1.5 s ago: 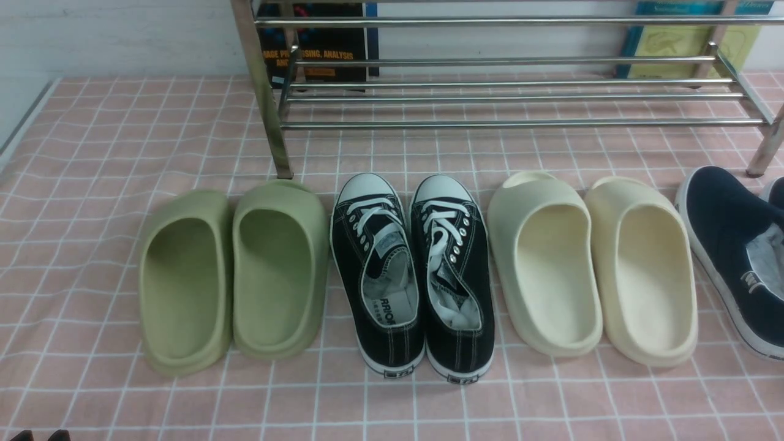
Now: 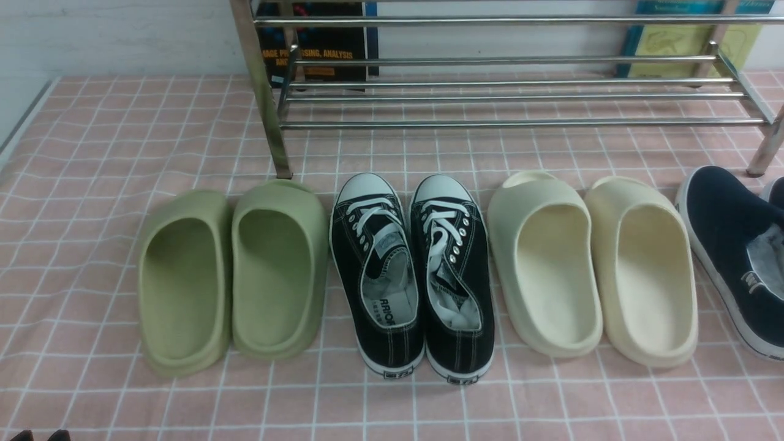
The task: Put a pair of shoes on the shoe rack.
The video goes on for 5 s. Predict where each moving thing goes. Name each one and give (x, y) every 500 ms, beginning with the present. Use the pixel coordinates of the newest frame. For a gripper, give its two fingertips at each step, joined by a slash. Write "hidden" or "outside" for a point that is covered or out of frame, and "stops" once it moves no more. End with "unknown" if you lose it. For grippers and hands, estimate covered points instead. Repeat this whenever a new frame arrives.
navy canvas shoe: (742, 260) (742, 260) (736, 231) (725, 183) (670, 116) (635, 93) (622, 91) (614, 91) stops
navy canvas shoe: (777, 224) (777, 224) hidden (777, 224) (777, 224) (777, 224) (777, 224) (777, 224) (777, 224) (775, 220) (763, 194)
robot's right gripper: outside (745, 286)/(782, 279) (721, 296)/(749, 292) (752, 234)/(757, 233) (647, 141)/(650, 140) (603, 114)/(606, 113) (594, 112)/(597, 112) (582, 83)/(613, 79) outside outside outside

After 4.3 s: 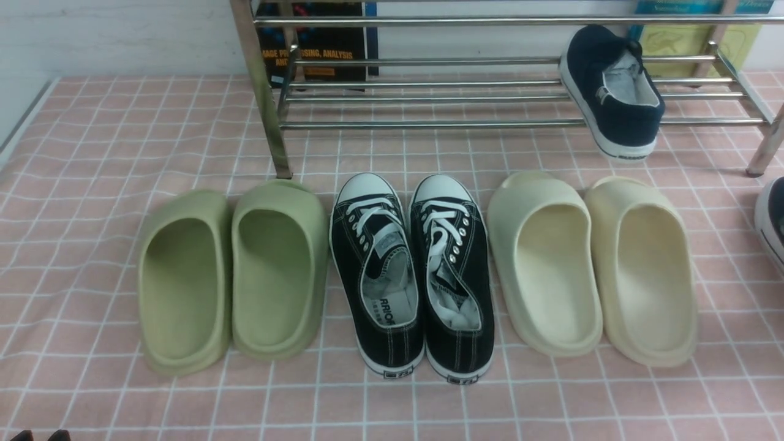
navy canvas shoe: (777, 224) (772, 215) (743, 150) (714, 107) (695, 98) (688, 95) (685, 94) (685, 94) (680, 84) stops
robot's right gripper: outside outside (755, 152)/(758, 152) (693, 111)/(696, 110) (674, 109)/(676, 109) (658, 105)/(669, 102) (690, 69)/(716, 62) (747, 198)/(748, 198) (714, 145)/(714, 144) (696, 135)/(699, 134) (708, 110)/(731, 106)

